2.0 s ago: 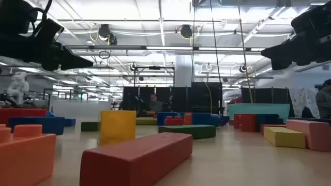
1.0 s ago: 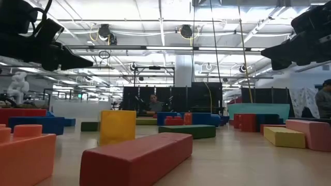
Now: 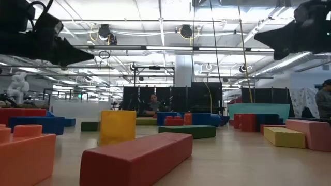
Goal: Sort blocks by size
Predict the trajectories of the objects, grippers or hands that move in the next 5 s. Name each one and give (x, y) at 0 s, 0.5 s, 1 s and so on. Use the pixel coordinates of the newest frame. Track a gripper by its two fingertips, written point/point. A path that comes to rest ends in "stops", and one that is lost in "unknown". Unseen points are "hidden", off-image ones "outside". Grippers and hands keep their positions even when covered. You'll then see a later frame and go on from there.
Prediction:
robot's left gripper: (95, 59)/(95, 58) (95, 49)/(95, 49) (104, 56)/(106, 54) (108, 62)/(111, 60) (107, 65)/(111, 63) (111, 68)/(116, 68) (116, 68)/(120, 70) (115, 70)/(120, 71) (111, 81)/(115, 82) stops
robot's right gripper: (255, 37)/(255, 37) (245, 57)/(246, 59) (219, 64)/(222, 65) (202, 87)/(206, 87) (198, 104)/(201, 104) (199, 118)/(203, 116) (199, 122)/(203, 121) (200, 116)/(201, 116) (214, 93)/(216, 93) (244, 92)/(245, 92) (247, 100)/(249, 100)

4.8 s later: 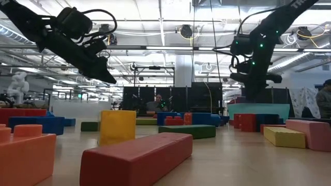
blue block: hidden hidden hidden hidden hidden hidden hidden hidden (225, 99) (234, 98) (244, 99)
robot's right gripper: (248, 101)/(250, 100) (246, 100)/(249, 100) (246, 100)/(249, 100) (245, 100)/(249, 100) (230, 96)/(231, 96) (238, 104)/(237, 103) (244, 123)/(240, 119) (245, 130)/(244, 127) (221, 103)/(222, 102) (230, 97)/(233, 97) (240, 99)/(243, 99)

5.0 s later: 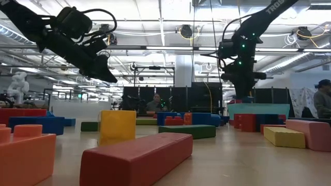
dark wooden block: hidden hidden hidden hidden hidden hidden hidden hidden hidden (236, 100) (239, 93)
red wooden block: (238, 122) (238, 122) (238, 122) (238, 122) (238, 122) (238, 122) (238, 122) (238, 122) (235, 122) (230, 122) (230, 122)
robot's right gripper: (240, 99)/(243, 99) (238, 101)/(241, 100) (239, 109)/(246, 108) (235, 98)/(242, 97) (236, 91)/(238, 90) (253, 101)/(249, 100) (259, 120)/(254, 118) (260, 128)/(255, 125) (259, 128)/(257, 126) (226, 98)/(227, 97) (234, 92)/(237, 91)

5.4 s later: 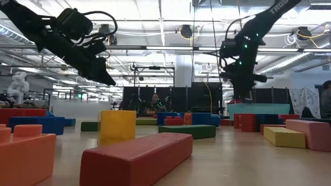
dark green block: hidden hidden hidden hidden hidden hidden hidden hidden (238, 108) (237, 95) (242, 91)
robot's right gripper: (237, 100)/(240, 100) (239, 107)/(243, 107) (237, 109)/(245, 109) (235, 92)/(243, 93) (226, 81)/(232, 83) (231, 101)/(238, 103) (247, 122)/(253, 120) (249, 130)/(253, 128) (241, 116)/(244, 115) (234, 94)/(238, 95) (241, 92)/(244, 92)

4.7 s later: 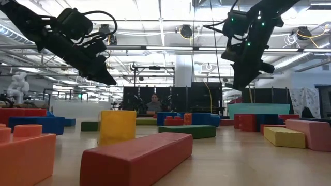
dark green block: (236, 88) (244, 92) hidden hidden hidden hidden hidden hidden hidden hidden hidden
red wooden block: (230, 122) (230, 122) (230, 122) (230, 122) (230, 122) (230, 122) (230, 122) (230, 122) (230, 115) (230, 102) (233, 90)
robot's right gripper: (236, 89)/(239, 90) (245, 95)/(248, 95) (247, 110)/(250, 110) (246, 115)/(254, 115) (241, 104)/(250, 104) (231, 88)/(234, 88) (231, 105)/(226, 103) (233, 128)/(226, 125) (232, 125)/(230, 124) (230, 104)/(231, 104) (233, 92)/(236, 92)

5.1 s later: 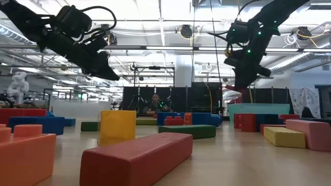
red wooden block: (236, 89) (252, 99) hidden hidden hidden hidden hidden hidden hidden hidden hidden
robot's left gripper: (116, 80)/(119, 80) (116, 80)/(119, 80) (116, 80)/(119, 79) (116, 80)/(119, 80) (115, 80)/(119, 80) (115, 81)/(119, 80) (116, 82)/(120, 81) (122, 87)/(125, 86) (132, 93)/(134, 94) (142, 109)/(145, 112) (143, 119)/(145, 121)
robot's right gripper: (236, 91)/(239, 92) (249, 101)/(252, 101) (250, 113)/(254, 113) (248, 113)/(255, 113) (237, 93)/(243, 94) (221, 84)/(225, 86) (207, 89)/(211, 91) (177, 85)/(180, 86) (181, 93)/(183, 93) (188, 96)/(189, 96) (188, 97)/(189, 96)

